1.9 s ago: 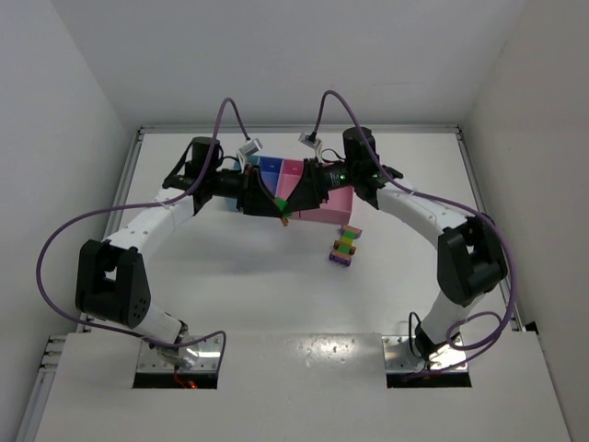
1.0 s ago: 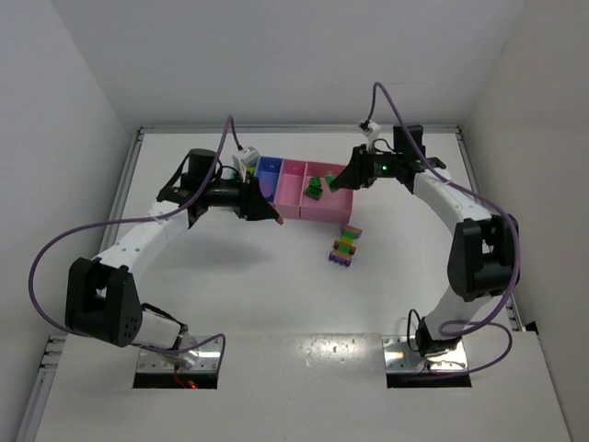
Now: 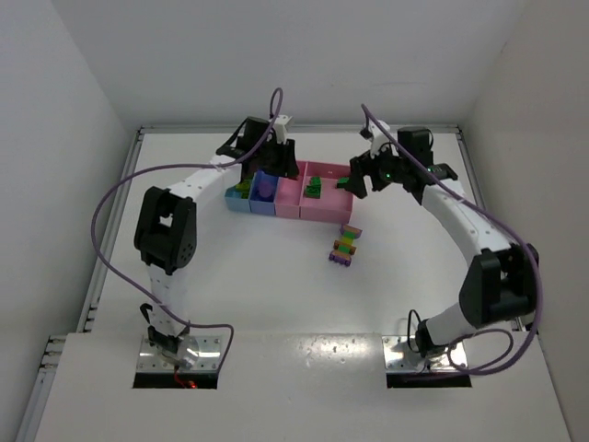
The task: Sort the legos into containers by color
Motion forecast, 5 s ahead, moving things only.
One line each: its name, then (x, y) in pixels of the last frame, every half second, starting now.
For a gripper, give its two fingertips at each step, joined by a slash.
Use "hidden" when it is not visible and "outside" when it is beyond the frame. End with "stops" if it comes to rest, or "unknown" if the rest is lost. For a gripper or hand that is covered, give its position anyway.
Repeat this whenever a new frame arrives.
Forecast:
orange-brown lego plate: (294, 177) (293, 190) hidden (293, 190) stops
purple rounded lego brick: (351, 230) (351, 230) (351, 230) (351, 230) hidden hidden hidden hidden (370, 245) stops
orange-brown lego plate: (344, 247) (344, 247) (344, 247) (344, 247) (344, 247) (345, 245) (347, 245) (350, 249) (353, 254) stops
robot's left gripper: (288, 169)/(299, 172) (280, 166)/(298, 170) (307, 208)/(322, 215) (348, 230)/(364, 235) (342, 237)/(356, 242) (338, 227)/(352, 231) (343, 229)/(356, 233) (345, 233)/(361, 238) (350, 239)/(366, 245) (350, 236)/(366, 246) (358, 235)/(372, 247)
robot's right gripper: (345, 187)/(366, 173) (363, 240)/(377, 221) (380, 236)/(404, 231) (418, 216)/(445, 222) (425, 223)/(452, 230) (421, 223)/(446, 231) (418, 223)/(443, 231) (417, 223)/(442, 231) stops

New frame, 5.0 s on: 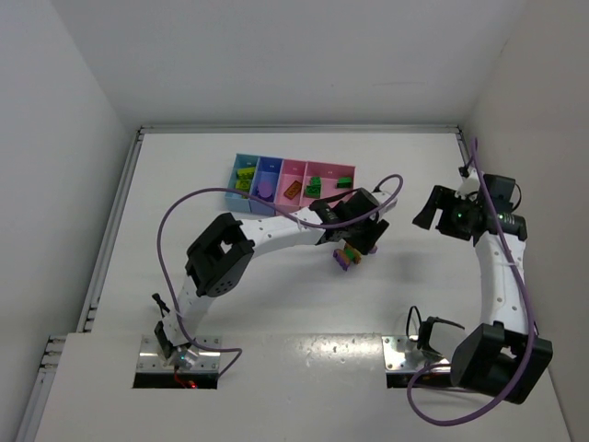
purple rounded lego brick: (370, 245) (370, 245) (371, 245) (367, 245) (348, 248) (349, 226) (348, 234) (352, 230) (355, 221) (348, 204) (302, 178)
green and lime lego block: hidden hidden hidden hidden hidden (339, 234) (339, 240) (342, 236) (341, 233) (317, 233) (258, 205)
orange-brown lego plate: (353, 255) (353, 255) (354, 255) (350, 256) (330, 258) (329, 241) (329, 248) (332, 245) (332, 242) (308, 242) (253, 215)
green lego brick: (350, 255) (350, 255) (351, 255) (346, 255) (326, 259) (325, 243) (325, 248) (328, 246) (327, 245) (305, 245) (251, 220)
purple lego with orange pattern: (341, 260) (341, 260) (342, 260) (338, 260) (317, 263) (317, 247) (316, 253) (319, 251) (319, 249) (298, 250) (246, 227)
robot's left gripper: (358, 235)/(372, 247) (361, 238)/(373, 251) (356, 240)/(368, 253) (357, 243)/(364, 250) (333, 248)/(340, 255) (333, 228)/(341, 236) (334, 234)/(341, 242) (338, 229)/(345, 237) (339, 225)/(346, 234) (316, 236)/(323, 244) (249, 195)/(260, 199)
robot's right gripper: (415, 220)/(439, 228) (416, 220)/(440, 228) (417, 220)/(441, 228) (416, 220)/(440, 228) (398, 222)/(413, 229) (363, 220)/(373, 230) (353, 216)/(362, 225) (350, 219)/(356, 226) (347, 221)/(348, 224) (354, 193)/(355, 196) (326, 159)/(331, 160)

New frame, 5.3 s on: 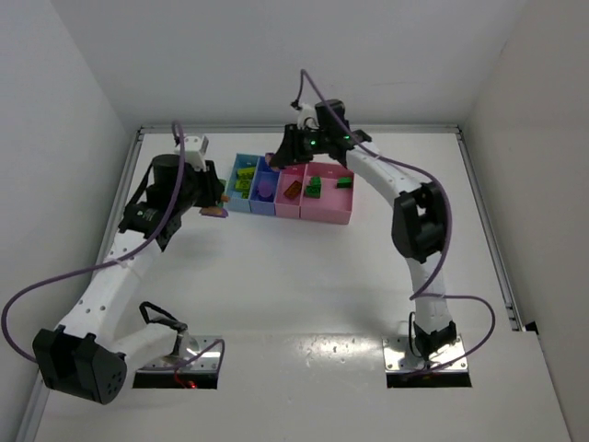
purple rounded lego brick: (272, 161) (267, 169) (267, 175) hidden hidden hidden hidden (265, 178) stops
green and lime lego block: (220, 187) (209, 187) (208, 191) (208, 194) (206, 194) (203, 192) (200, 188) (204, 196) (226, 237) (252, 279) (260, 291)
orange-brown lego plate: (218, 198) (209, 197) (211, 200) (213, 200) (211, 196) (211, 196) (217, 207) (235, 215) (271, 214) (284, 225) (278, 237)
green lego brick: (216, 203) (207, 203) (209, 207) (213, 206) (213, 202) (213, 202) (220, 212) (239, 220) (275, 220) (289, 231) (283, 242)
purple lego with orange pattern: (214, 212) (206, 212) (211, 217) (218, 215) (219, 210) (218, 211) (225, 220) (244, 228) (280, 227) (294, 237) (289, 249)
robot's left gripper: (211, 185)/(222, 186) (194, 186)/(205, 185) (200, 193)/(210, 189) (207, 201)/(216, 194) (203, 192)/(211, 185) (205, 191)/(212, 184) (203, 190)/(210, 182) (192, 186)/(199, 179) (219, 240)/(230, 238) (239, 234)/(257, 230) (274, 211)/(274, 223)
robot's right gripper: (272, 163)/(278, 163) (264, 175)/(276, 174) (264, 189)/(282, 185) (251, 220)/(269, 212) (227, 201)/(246, 199) (214, 211)/(231, 206) (219, 209)/(224, 208) (239, 230)/(243, 225) (289, 225)/(294, 218) (297, 237)/(300, 229) (290, 254)/(290, 248)

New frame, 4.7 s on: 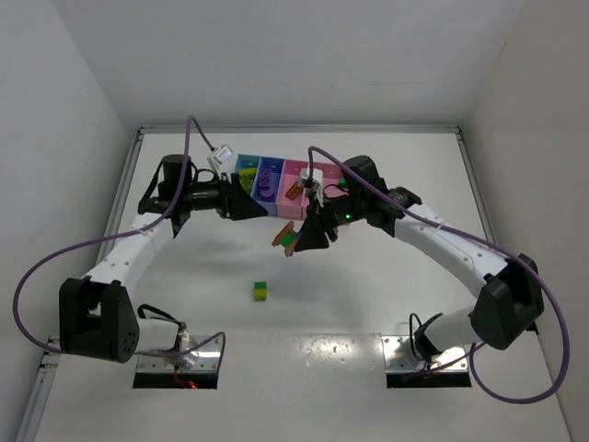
orange-brown lego plate: (283, 234) (274, 239) (272, 231) (253, 199) (231, 175) (224, 182) (230, 196) (243, 211) (263, 229) (276, 242) (280, 248)
green lego brick: (288, 239) (280, 244) (278, 235) (260, 202) (238, 179) (230, 186) (236, 198) (248, 215) (268, 233) (280, 245) (285, 252)
purple lego with orange pattern: (294, 246) (286, 250) (284, 242) (287, 237) (278, 212) (268, 190) (272, 181) (272, 180) (272, 180) (272, 180) hidden
robot's left gripper: (258, 209)/(268, 212) (275, 218)/(272, 231) (281, 227)/(279, 234) (269, 207)/(270, 211) (236, 179)/(242, 183) (226, 181)/(233, 184) (238, 195)/(241, 195) (252, 212)/(252, 213) (277, 235)/(276, 236) (286, 245)/(284, 246) (291, 252)/(289, 252)
robot's right gripper: (295, 247)/(296, 238) (287, 251)/(287, 245) (283, 240)/(282, 234) (292, 244)/(292, 238) (266, 193)/(271, 188) (267, 189)/(274, 186) (267, 188)/(277, 181) (281, 199)/(283, 183) (296, 215)/(293, 198) (291, 240)/(285, 225) (291, 250)/(285, 237)

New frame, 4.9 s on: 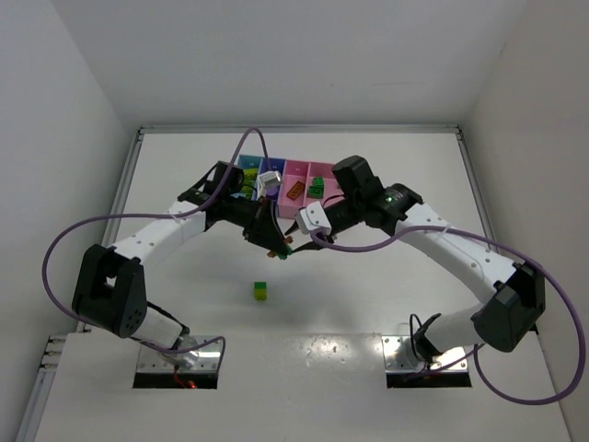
orange-brown lego plate: (280, 248) (282, 249) (285, 252) (286, 254) (287, 256) (288, 258) (291, 264) (303, 211) (296, 180) (285, 181) (277, 180)
green lego brick: (284, 252) (286, 253) (289, 257) (290, 258) (291, 261) (292, 263) (294, 271) (301, 218) (291, 185) (281, 187) (272, 186)
robot's left gripper: (290, 252)/(289, 252) (293, 253)/(291, 254) (296, 257)/(294, 258) (296, 259)/(294, 260) (298, 261)/(296, 262) (298, 263)/(296, 264) (285, 247)/(280, 252) (249, 212)/(260, 212) (258, 194)/(266, 185) (270, 191)/(274, 183) (274, 191)/(276, 184)
robot's right gripper: (291, 250)/(285, 235) (293, 251)/(287, 240) (297, 255)/(291, 243) (301, 254)/(293, 240) (299, 254)/(292, 243) (296, 255)/(293, 251) (301, 262)/(298, 258) (309, 219)/(311, 215) (298, 190)/(301, 188) (287, 192)/(291, 190) (279, 190)/(282, 187)

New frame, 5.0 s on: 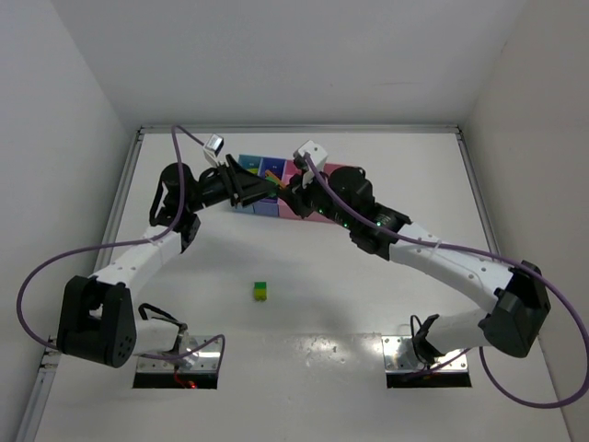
orange-brown lego plate: (276, 180) (277, 179) (325, 141) (309, 168) (298, 188) (293, 193) (293, 193) (294, 194) (298, 194) (299, 194) hidden
green lego brick: (271, 186) (272, 185) (272, 189) (252, 179) (240, 176) (254, 171) (307, 187) (331, 205) hidden hidden hidden
robot's left gripper: (274, 190)/(276, 184) (275, 189)/(277, 184) (276, 193)/(277, 189) (246, 174)/(251, 171) (236, 179)/(243, 175) (259, 169)/(266, 168) (321, 175)/(328, 176) (307, 168)/(329, 172) (179, 152)/(199, 146) (175, 193)/(185, 185) (171, 193)/(181, 186)
robot's right gripper: (278, 191)/(282, 188) (281, 188)/(285, 185) (328, 149)/(332, 147) (316, 186)/(320, 185) (293, 179)/(299, 179) (298, 173)/(322, 170) (367, 166)/(402, 155) (356, 218)/(378, 196) (300, 280)/(290, 249) (280, 280)/(263, 270) (289, 289)/(272, 281)

